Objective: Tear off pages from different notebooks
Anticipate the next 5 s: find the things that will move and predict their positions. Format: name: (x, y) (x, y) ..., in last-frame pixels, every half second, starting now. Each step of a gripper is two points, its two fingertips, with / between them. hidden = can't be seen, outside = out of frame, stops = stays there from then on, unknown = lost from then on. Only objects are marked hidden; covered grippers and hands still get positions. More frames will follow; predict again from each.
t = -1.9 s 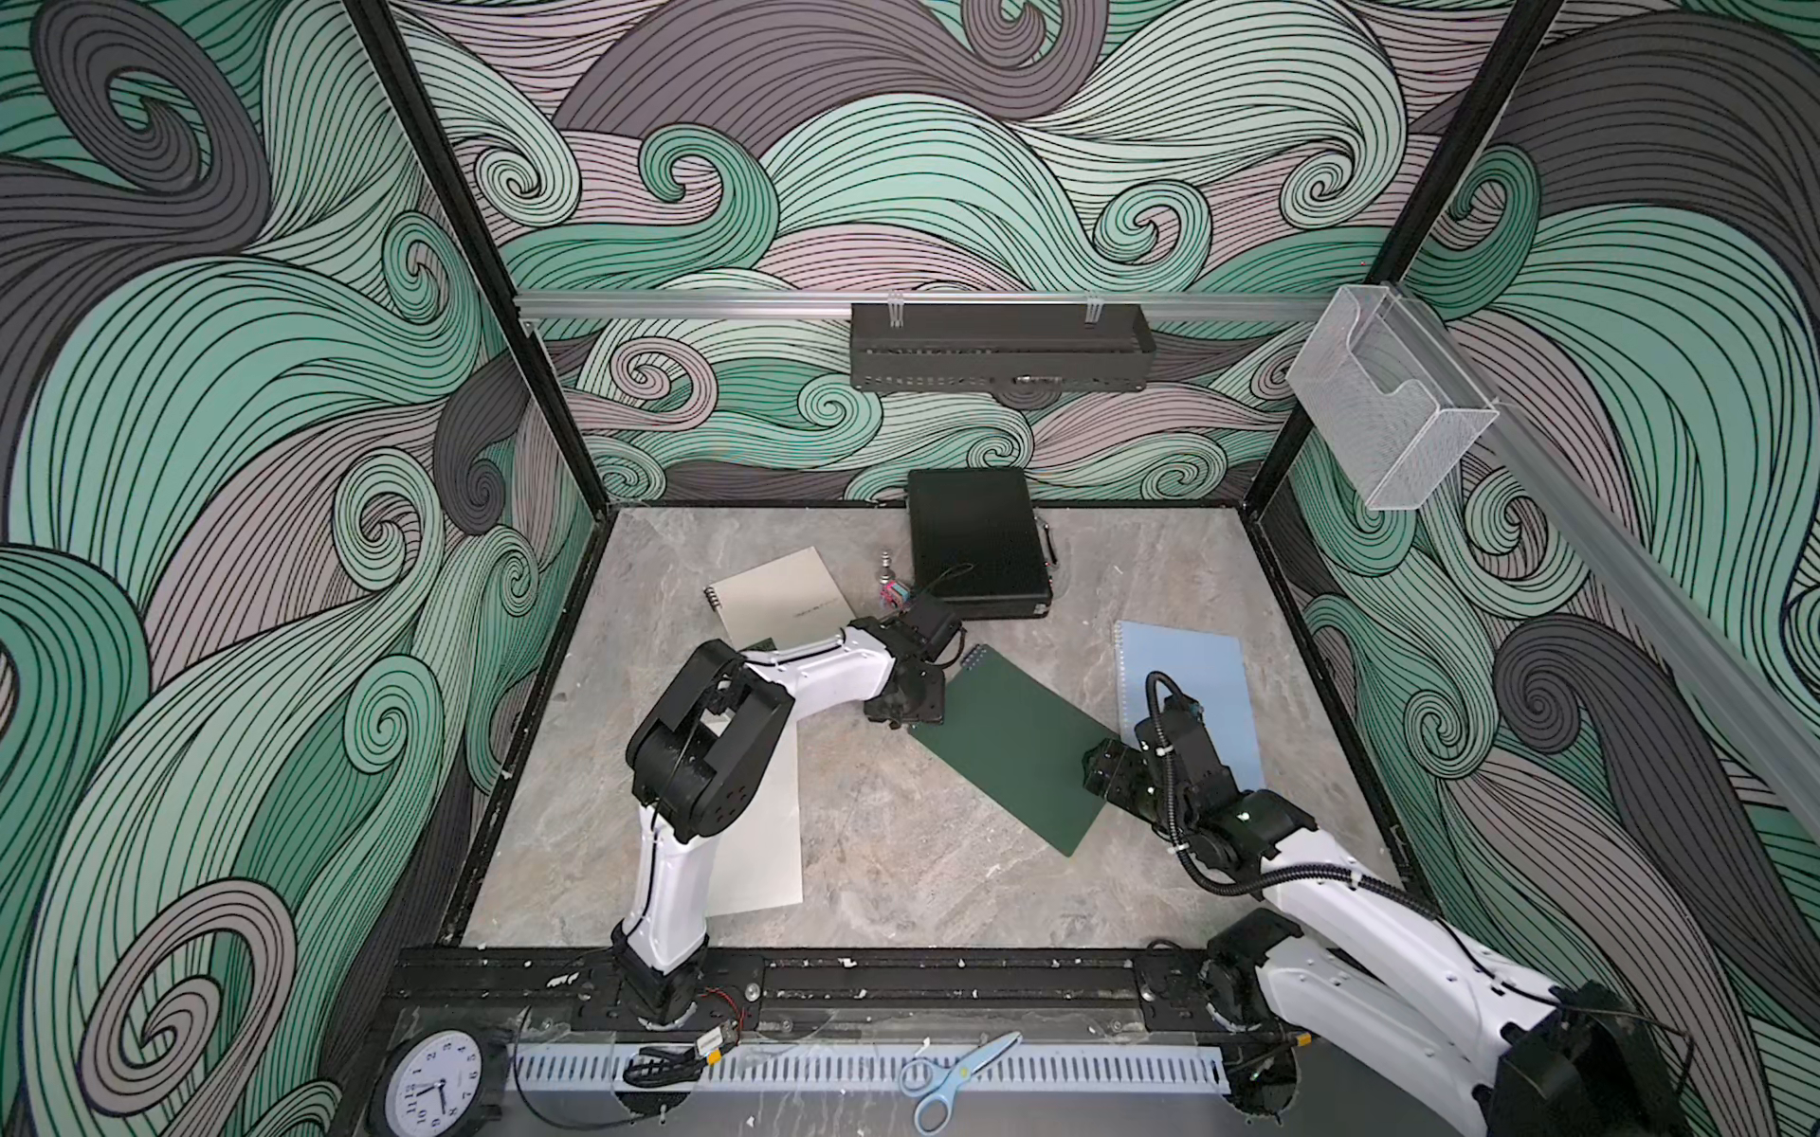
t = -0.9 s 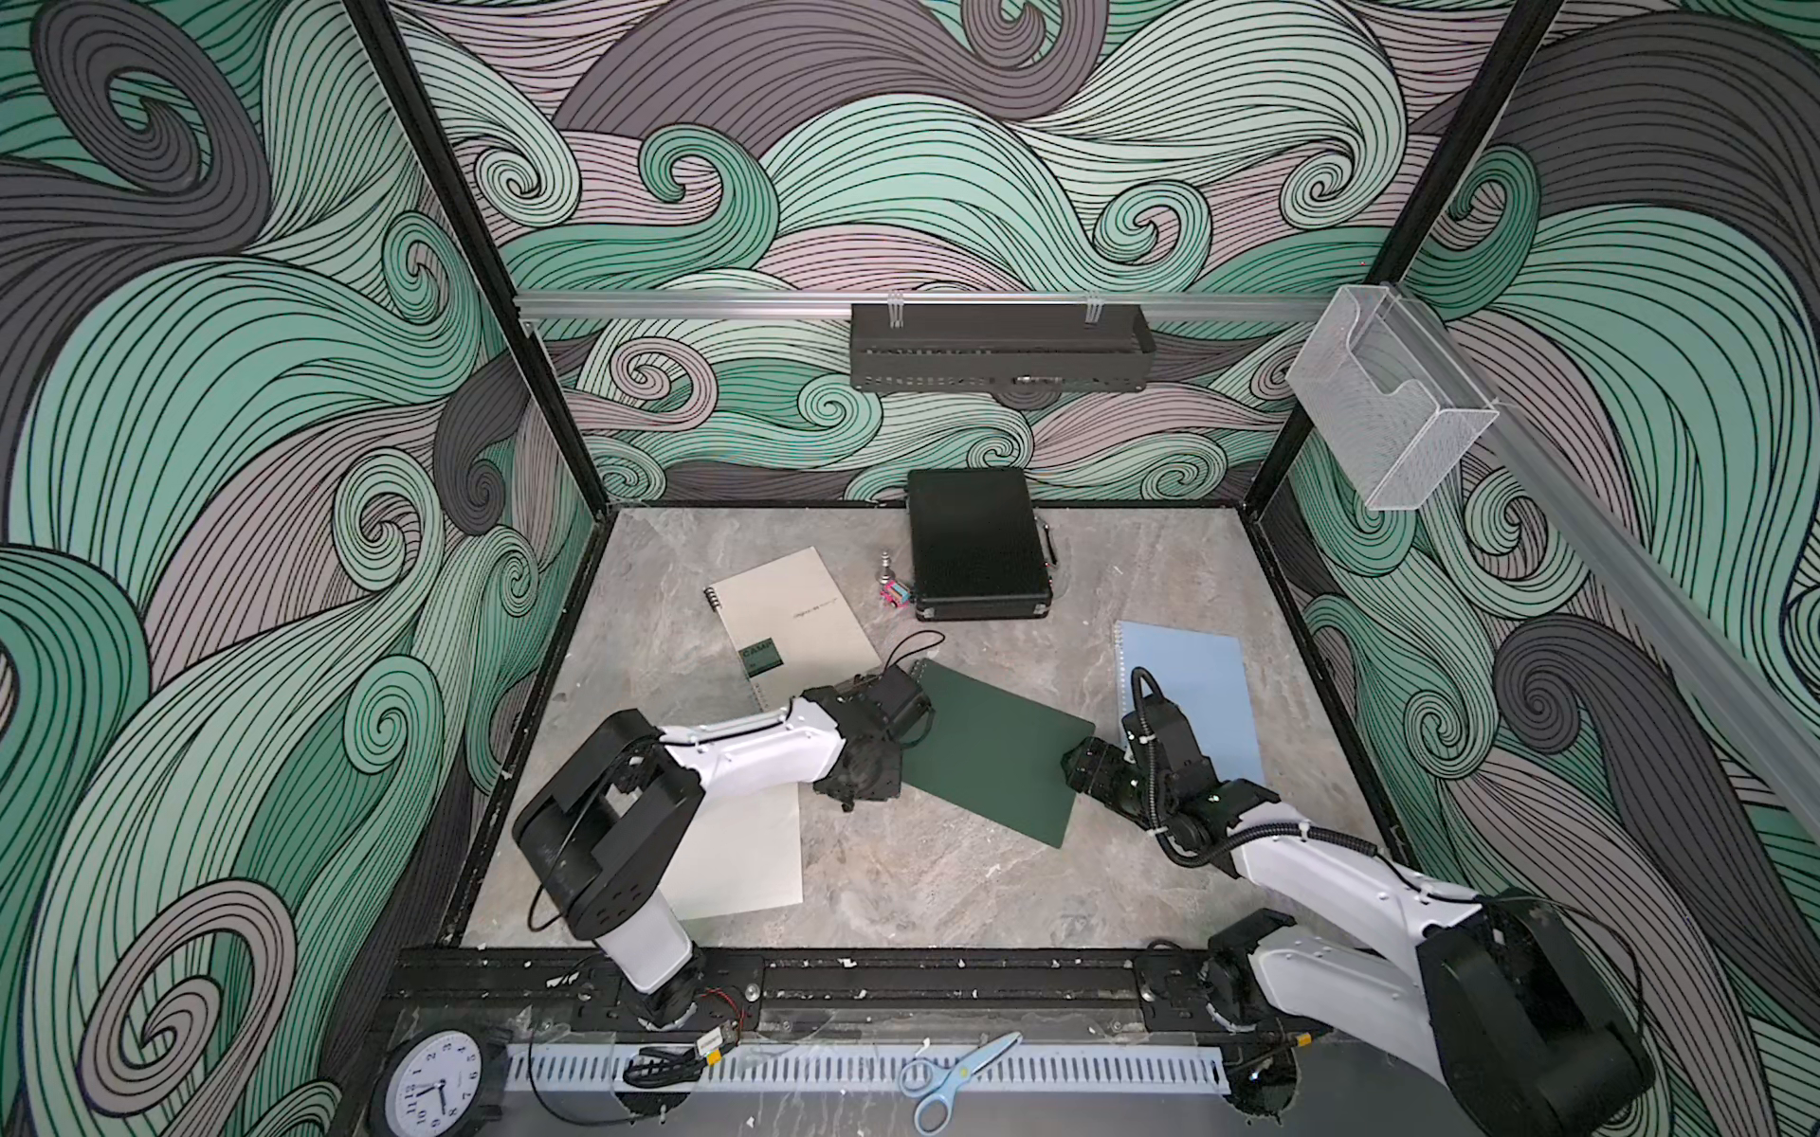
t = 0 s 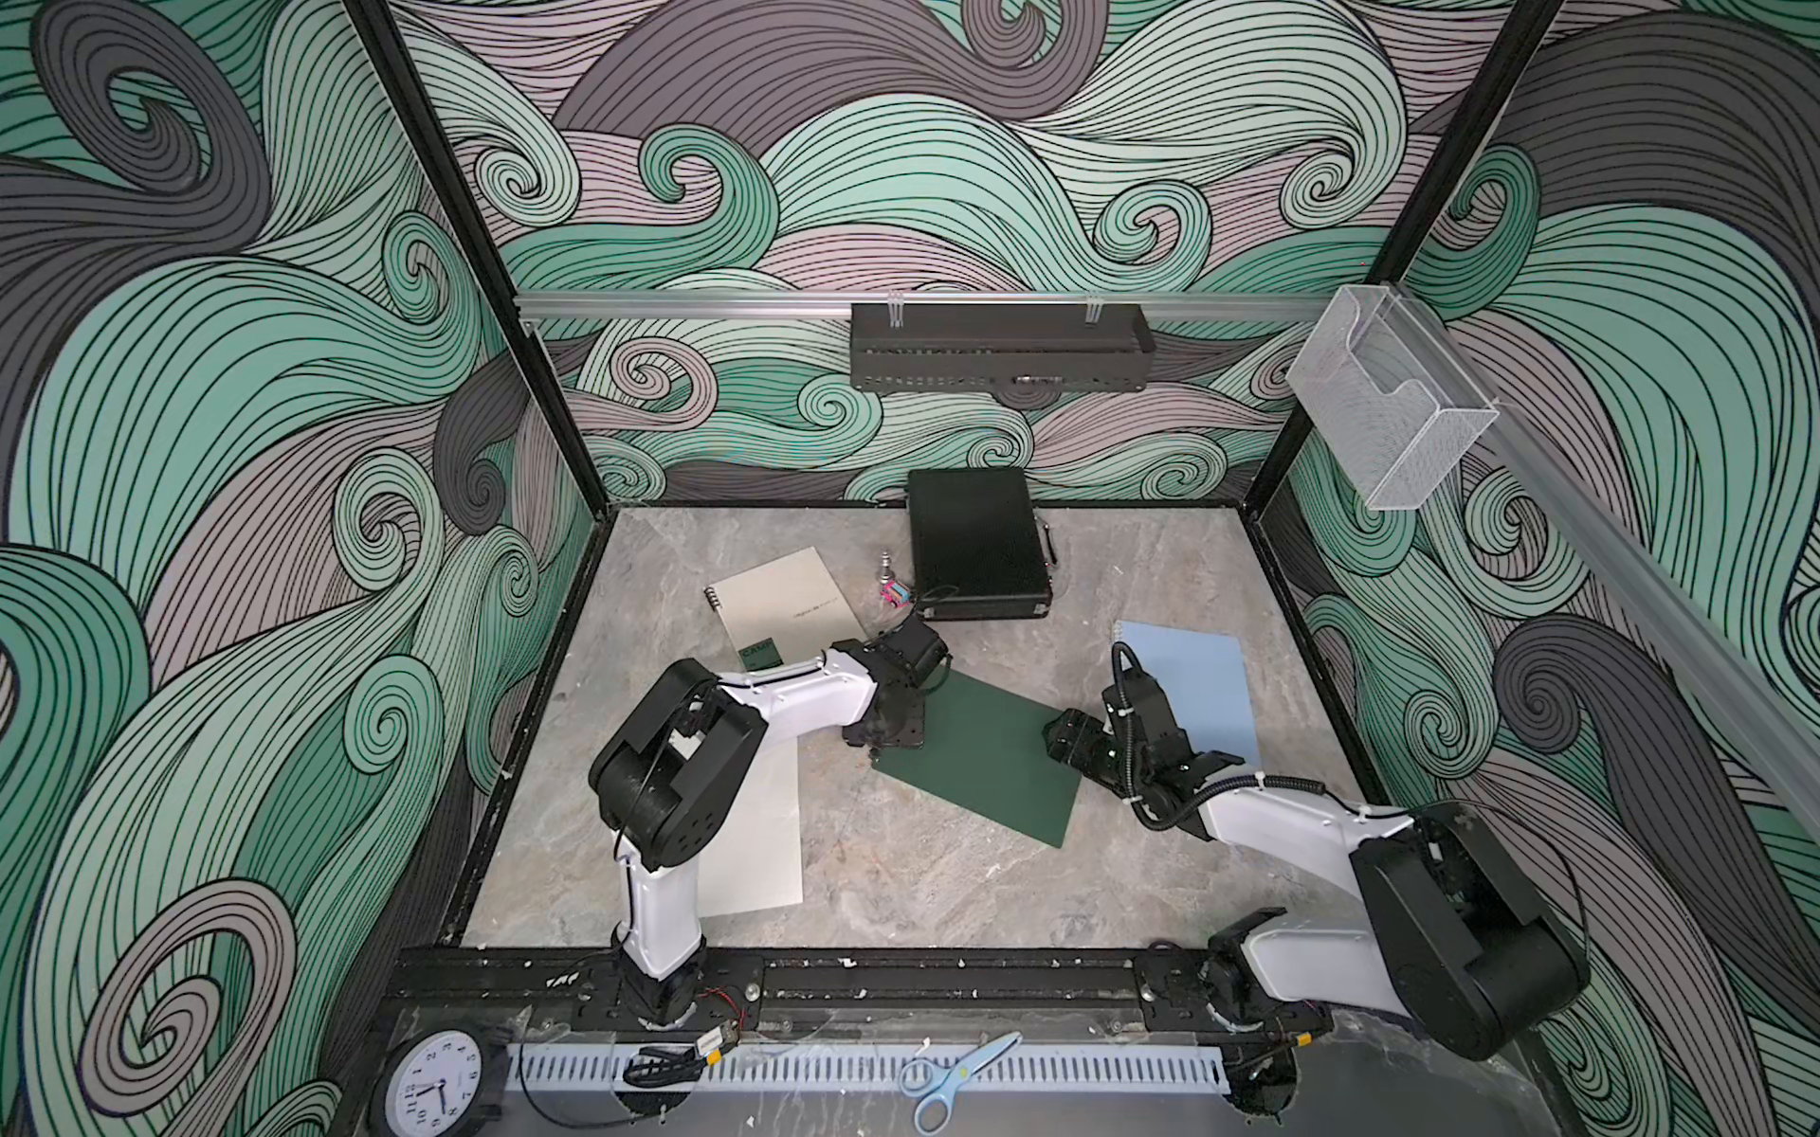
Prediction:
dark green spiral notebook: (984, 753) (970, 756) (960, 763) (958, 757) (956, 751) (955, 745) (953, 740) stops
robot's left gripper: (872, 734)/(910, 736) (866, 761)/(904, 762) (856, 776)/(895, 776) (855, 774)/(894, 774) (840, 753)/(885, 752) (885, 710)/(934, 715) (933, 686)/(983, 697) (943, 695)/(998, 709) (930, 700)/(984, 715) (922, 700)/(952, 707) (898, 695)/(950, 707)
robot's right gripper: (1046, 732)/(1088, 756) (1034, 731)/(1071, 751) (1036, 742)/(1054, 751) (1013, 745)/(1026, 752) (1008, 731)/(1021, 737) (989, 691)/(1004, 698) (977, 671)/(990, 679) (956, 653)/(968, 661) (935, 658)/(946, 666) (920, 650)/(934, 661) (910, 644)/(928, 659)

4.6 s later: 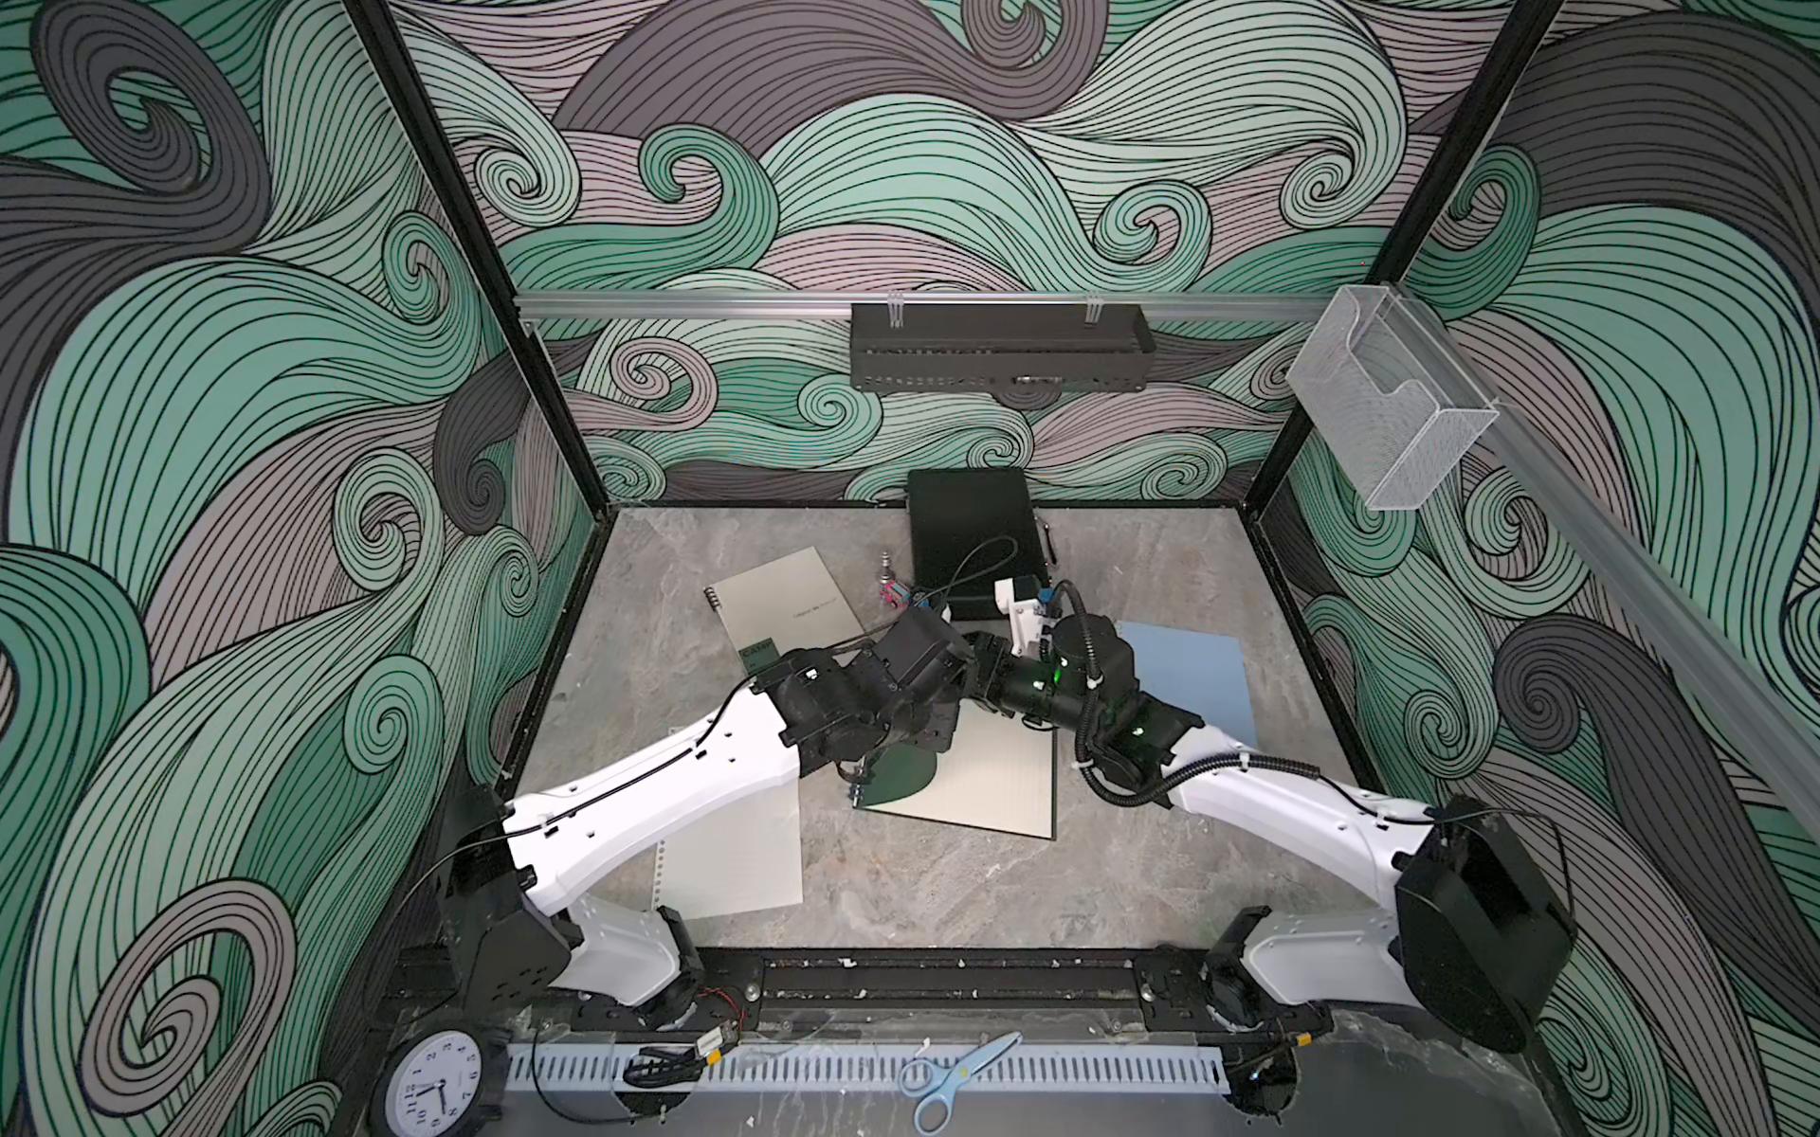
robot's left gripper: (917, 696)/(948, 704) (896, 694)/(951, 706) (890, 685)/(916, 689) (882, 680)/(901, 682) (869, 671)/(871, 671) (821, 676)/(823, 676) stops
robot's right gripper: (919, 649)/(934, 660) (907, 643)/(924, 659) (896, 637)/(910, 652) (890, 641)/(903, 656) (952, 657)/(972, 670) (1034, 757)/(1072, 762) (1031, 782)/(1060, 780) (1026, 787)/(1053, 785) stops

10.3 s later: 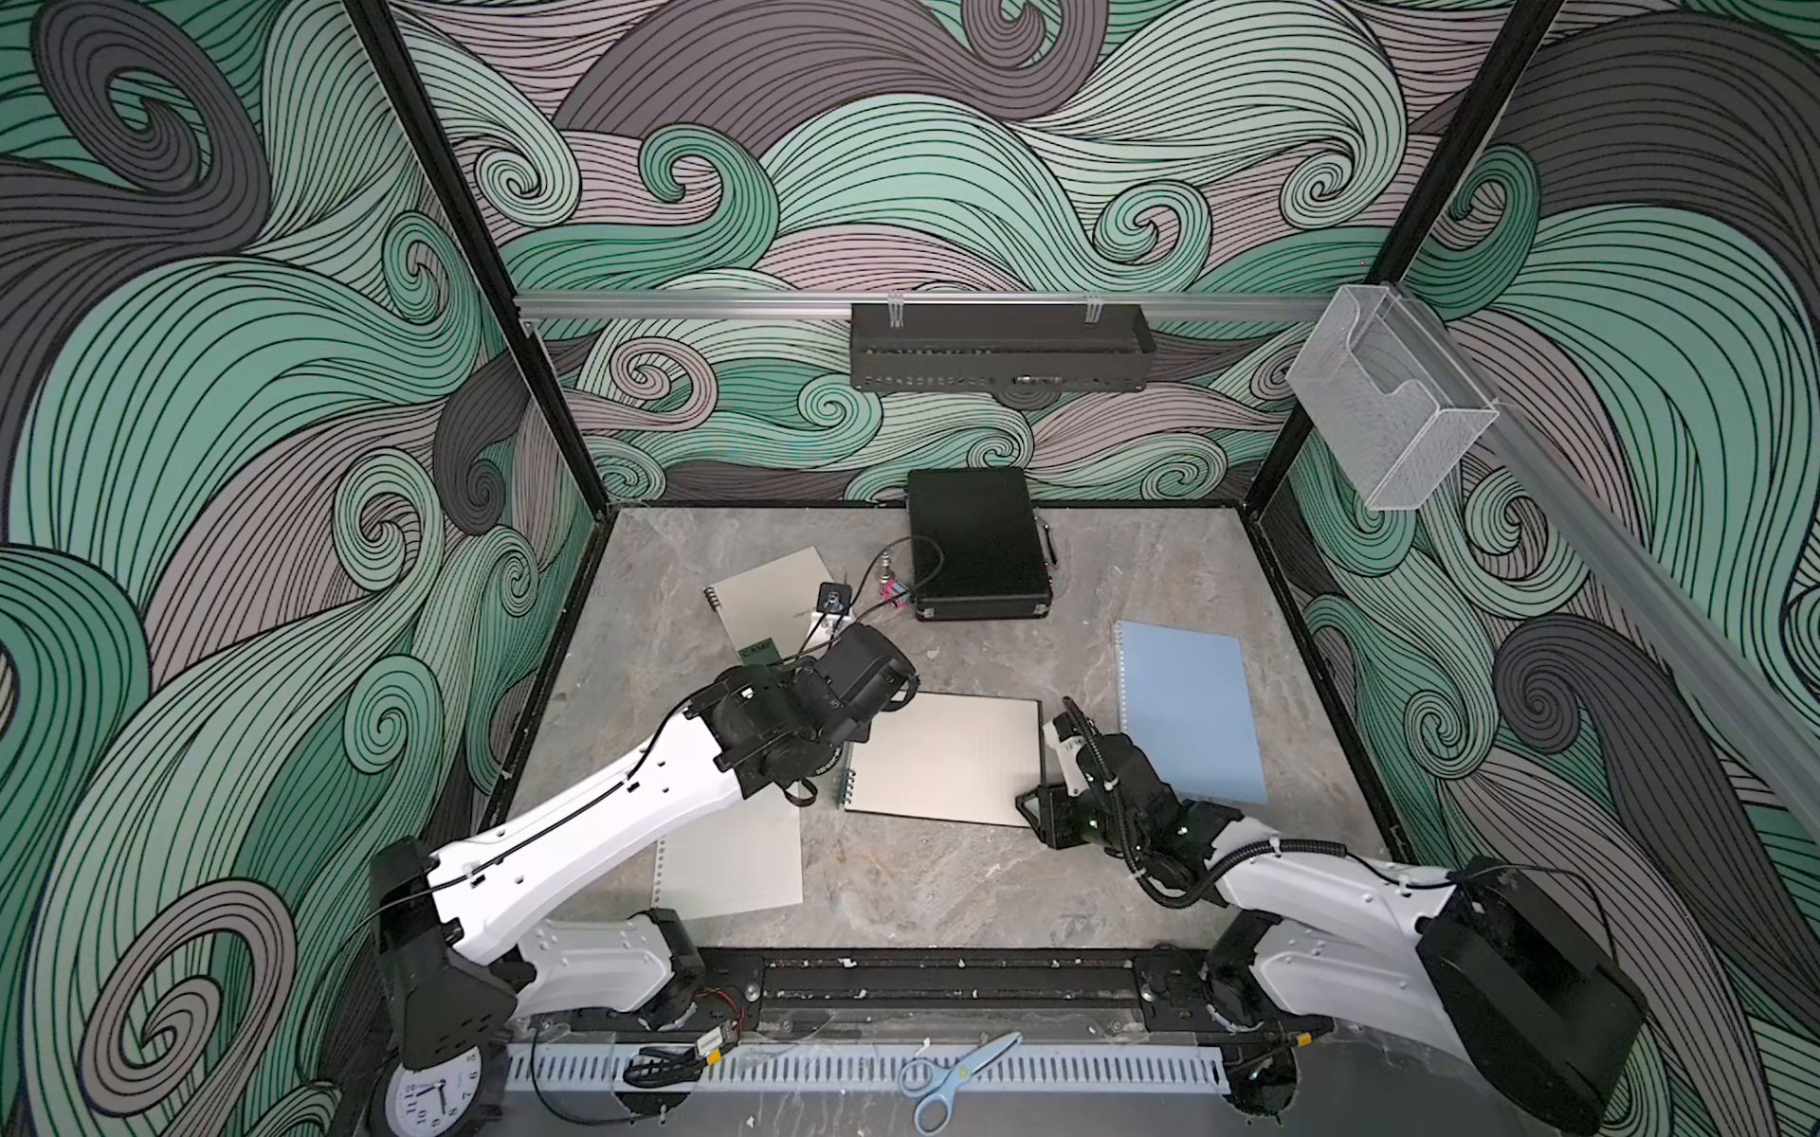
robot's left gripper: (826, 678)/(829, 679) (826, 678)/(829, 678) (827, 678)/(829, 678) (827, 678)/(829, 679) (827, 678)/(829, 679) (827, 678)/(829, 678) (824, 677)/(826, 678) (824, 677)/(826, 677) (821, 676)/(824, 676) (812, 677)/(815, 677) (772, 693)/(819, 695)
robot's right gripper: (1016, 804)/(1040, 800) (1016, 805)/(1039, 801) (1008, 801)/(1030, 797) (1003, 798)/(1025, 794) (1009, 800)/(1031, 796) (1001, 788)/(1023, 788) (992, 784)/(1013, 792) (988, 788)/(1014, 797) (980, 780)/(1005, 789) (977, 771)/(999, 780) (978, 769)/(996, 776)

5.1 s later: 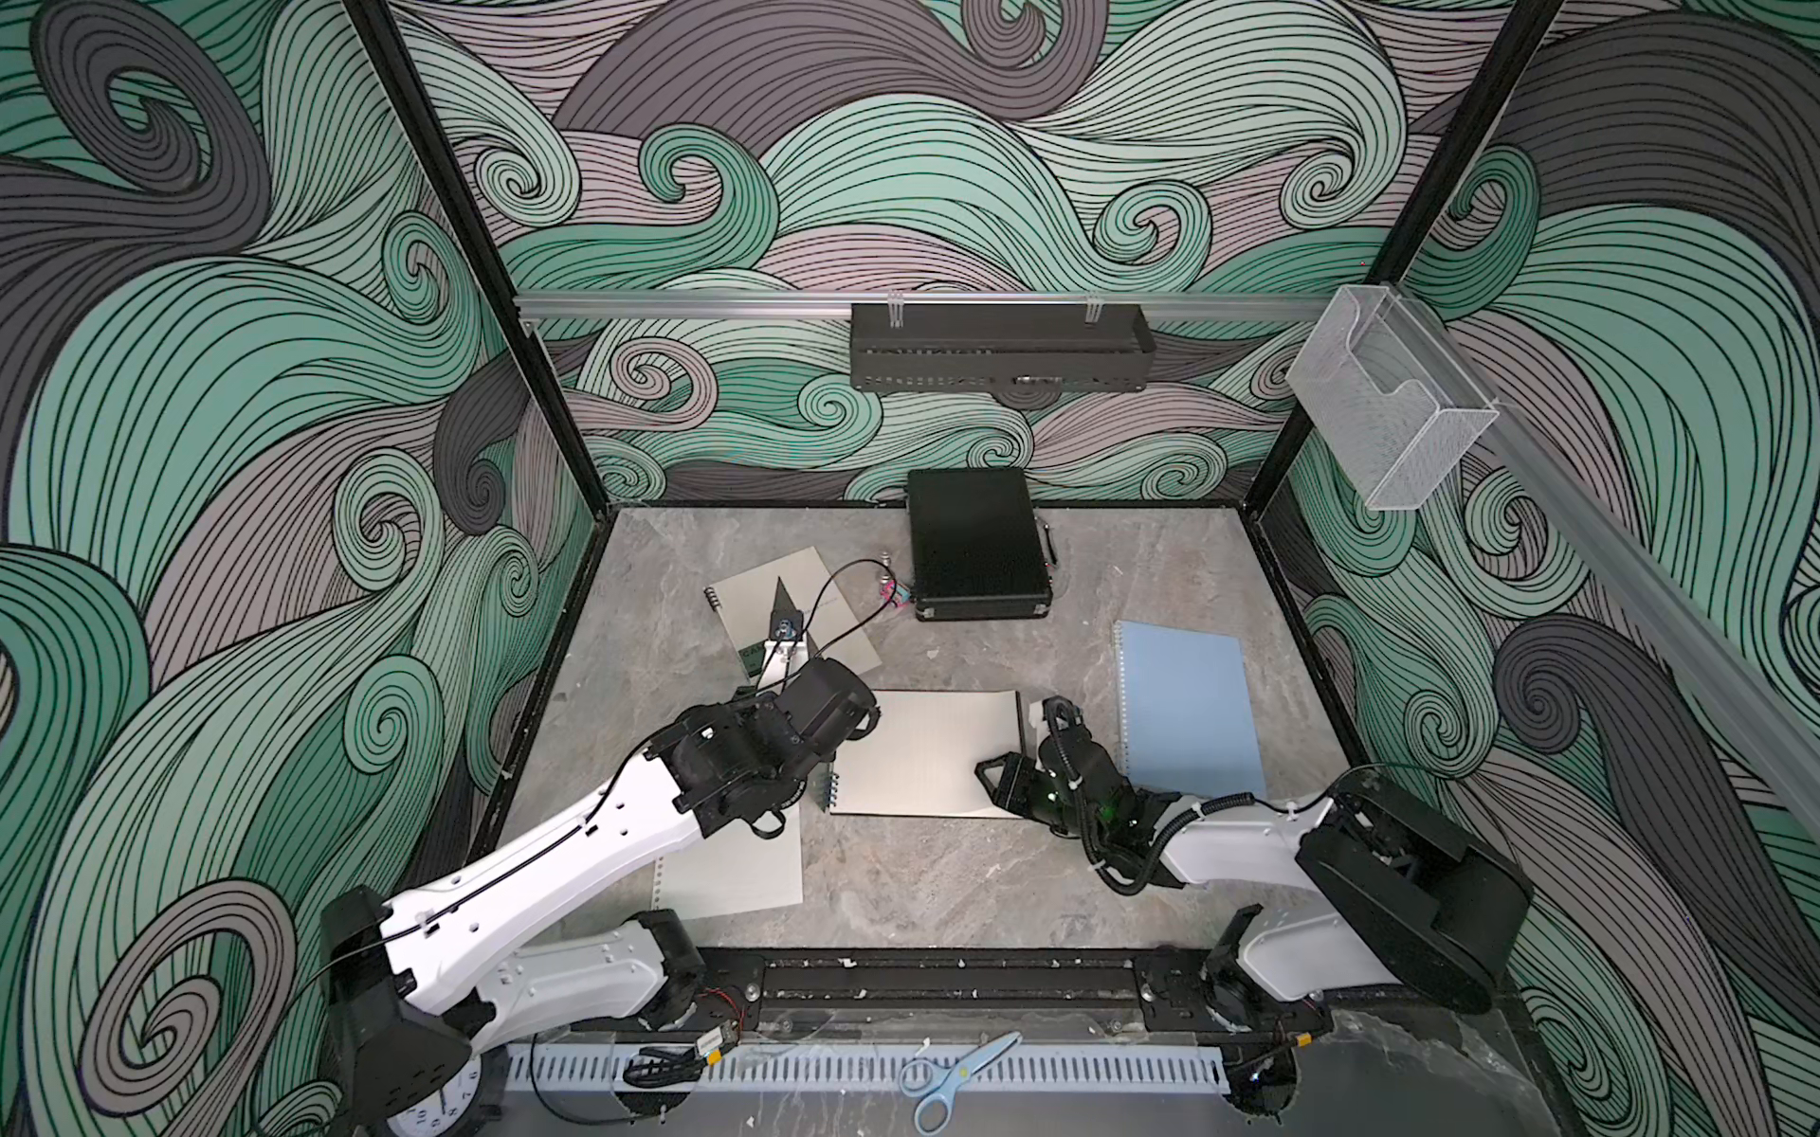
dark green spiral notebook: (893, 725) (887, 725) (867, 725) (861, 722) (858, 722) stops
robot's left gripper: (766, 697)/(816, 698) (770, 720)/(818, 715) (757, 703)/(830, 695) (754, 707)/(830, 700) (757, 705)/(825, 700) (766, 716)/(817, 710) (782, 712)/(787, 711) (763, 701)/(766, 700) (744, 706)/(746, 705) stops
robot's right gripper: (977, 769)/(996, 776) (975, 769)/(994, 775) (966, 770)/(984, 776) (953, 763)/(969, 769) (946, 765)/(962, 770) (945, 761)/(958, 764) stops

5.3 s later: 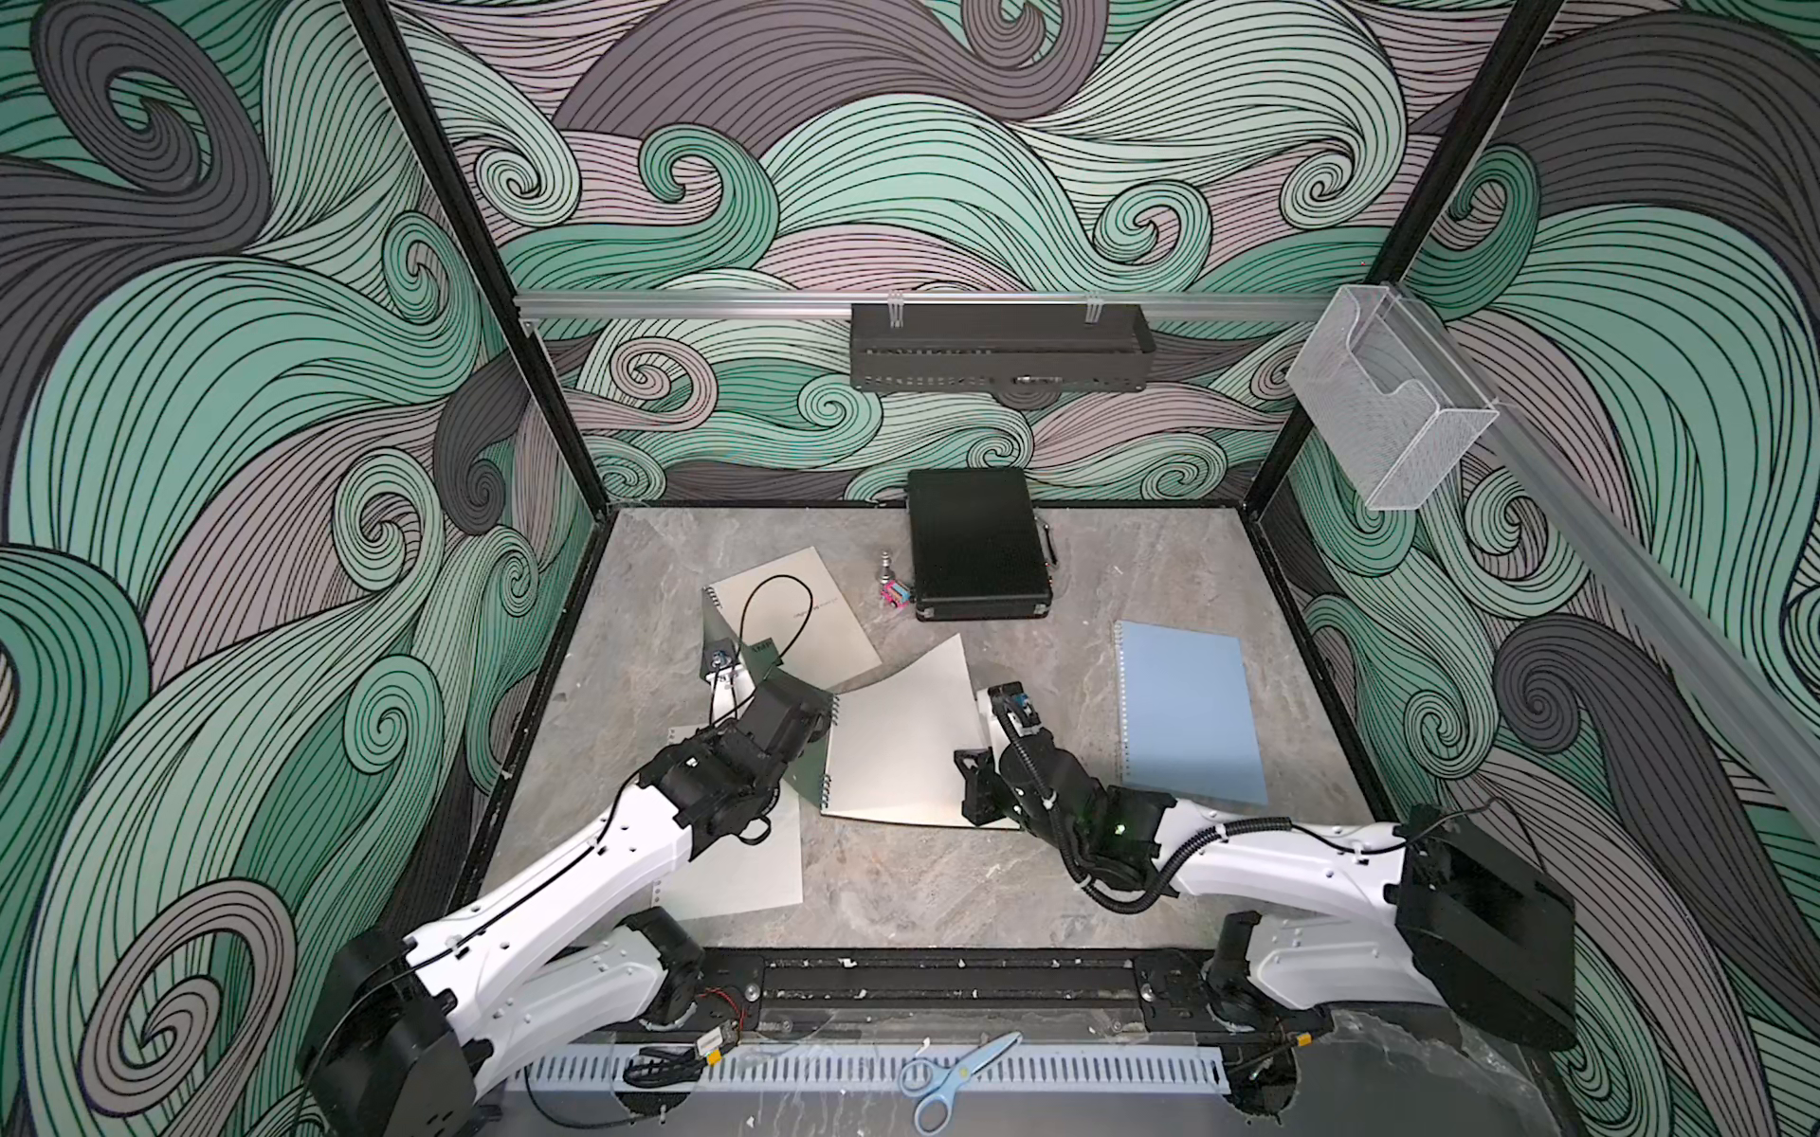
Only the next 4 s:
dark green spiral notebook: (853, 733) (856, 736) (841, 764) (873, 763) (908, 762) (931, 779) (947, 793) stops
cream notebook page: (907, 742) (907, 739) (1015, 737) (1049, 734) (1055, 731) (1074, 721) (1108, 710) (1167, 702) (1177, 699)
robot's left gripper: (750, 712)/(753, 711) (748, 712)/(750, 711) (731, 711)/(733, 710) (768, 718)/(770, 718) (849, 715)/(851, 715) (894, 723)/(955, 756) (924, 753)/(987, 794) (845, 820)/(915, 809) (846, 845)/(912, 820)
robot's right gripper: (956, 756)/(958, 756) (962, 745)/(963, 744) (1073, 764)/(1074, 764) (1078, 751)/(1079, 751) (1085, 748)/(1087, 748) (1102, 745)/(1104, 746) (1135, 746)/(1136, 747) (1155, 720)/(1156, 720) (1149, 705)/(1151, 706)

